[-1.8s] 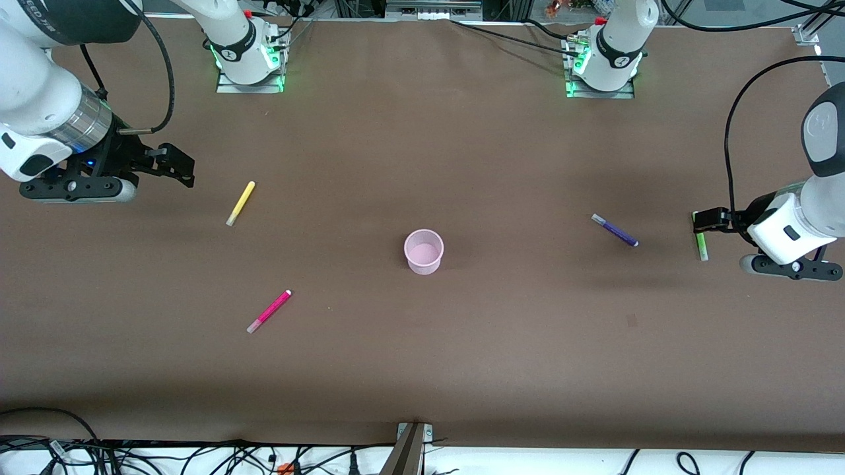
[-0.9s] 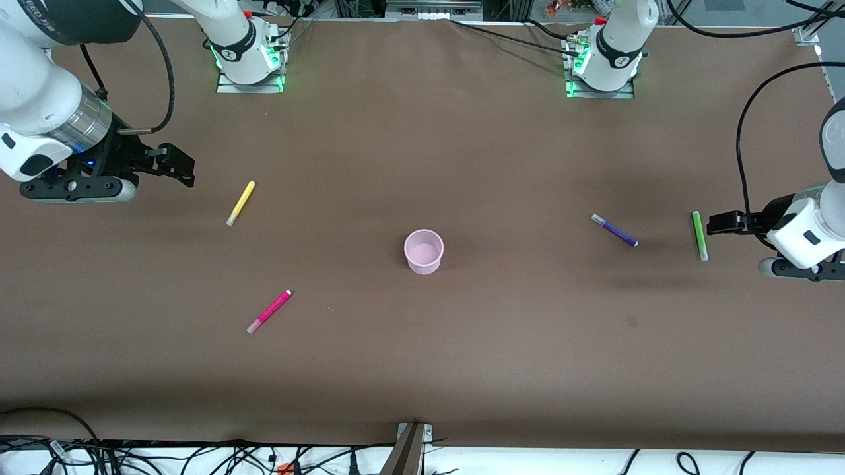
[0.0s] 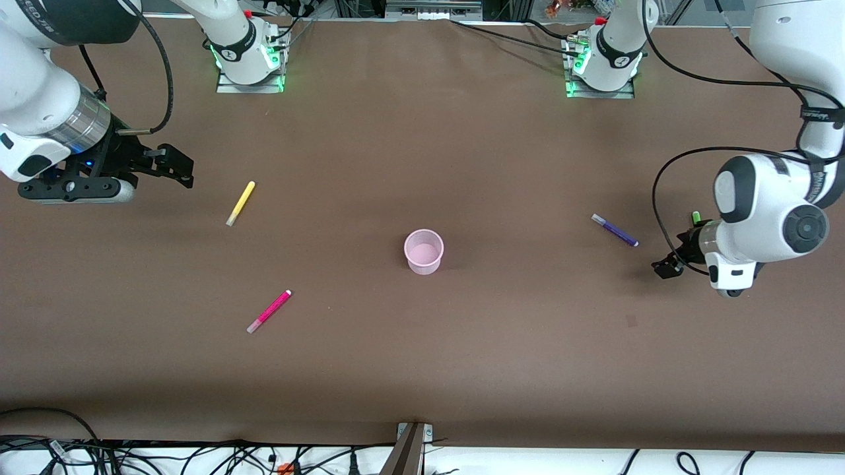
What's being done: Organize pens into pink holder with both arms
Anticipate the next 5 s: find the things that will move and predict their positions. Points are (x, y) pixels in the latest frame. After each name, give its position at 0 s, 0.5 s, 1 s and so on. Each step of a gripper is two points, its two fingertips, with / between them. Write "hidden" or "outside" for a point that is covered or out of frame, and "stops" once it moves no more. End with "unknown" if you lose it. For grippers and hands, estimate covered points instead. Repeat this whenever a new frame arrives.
purple pen: (615, 230) (615, 230) (615, 230) (615, 230) (616, 227) (617, 229) (597, 233) (572, 238) (523, 240) (481, 245) (458, 256)
pink pen: (269, 311) (269, 311) (269, 311) (269, 311) (269, 311) (269, 311) (269, 312) (269, 312) (268, 306) (262, 277) (239, 248)
robot's left gripper: (654, 267)/(676, 240) (628, 253)/(645, 225) (624, 249)/(638, 227) (622, 245)/(636, 226) (623, 239)/(630, 230) (625, 240)/(628, 235) (627, 251)/(631, 247) (592, 257)/(597, 252) (534, 257)/(538, 252) (484, 261)/(489, 256) (465, 271)/(470, 266)
robot's right gripper: (138, 185)/(188, 185) (154, 209)/(202, 209) (186, 227)/(229, 229) (243, 238)/(275, 256) (271, 263)/(295, 285) (273, 285)/(292, 302) (279, 293)/(287, 300) (281, 295)/(286, 299) (280, 290)/(285, 294) (274, 257)/(279, 261) (248, 219)/(253, 223)

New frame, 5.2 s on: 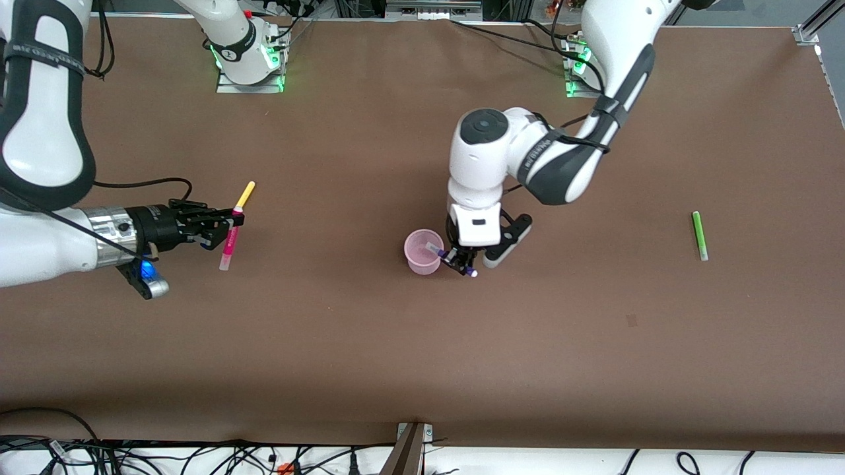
purple pen: (452, 260) (442, 257) (440, 256) (439, 255) (438, 255) (432, 255) (425, 255) stops
pink pen: (231, 240) (249, 235) (253, 234) (255, 233) (256, 232) (263, 229) (270, 226) (326, 224) (392, 222) (423, 224) (425, 226)
robot's left gripper: (460, 272)/(465, 267) (446, 269)/(451, 264) (446, 266)/(451, 262) (446, 266)/(451, 261) (444, 265)/(449, 261) (439, 273)/(455, 259) (474, 301)/(497, 275) (554, 293)/(587, 264) (616, 271)/(657, 251) (640, 244)/(688, 240) (708, 229)/(756, 230)
robot's right gripper: (238, 215)/(243, 219) (255, 210)/(259, 214) (259, 210)/(263, 214) (260, 209)/(264, 213) (261, 208)/(265, 213) (262, 207)/(266, 212) (270, 204)/(275, 208) (341, 193)/(346, 198) (434, 198)/(438, 204) (435, 204)/(439, 210) (437, 206)/(440, 212)

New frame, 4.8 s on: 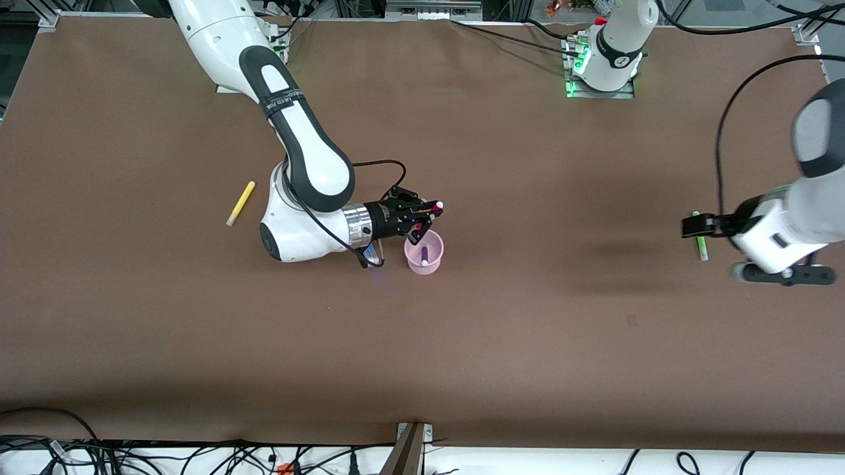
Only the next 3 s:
pink pen: (424, 224) (426, 227) (429, 233) (429, 241) stops
robot's left gripper: (682, 233)/(731, 235) (709, 227)/(757, 229) (710, 225)/(759, 225) (710, 212)/(759, 214) (714, 215)/(764, 217) (734, 213)/(786, 214) (716, 212)/(766, 214)
robot's right gripper: (437, 204)/(440, 211) (441, 208)/(444, 214) (442, 211)/(445, 217) (441, 212)/(447, 223) (406, 207)/(427, 237) (281, 214)/(309, 238) (163, 163)/(207, 170)

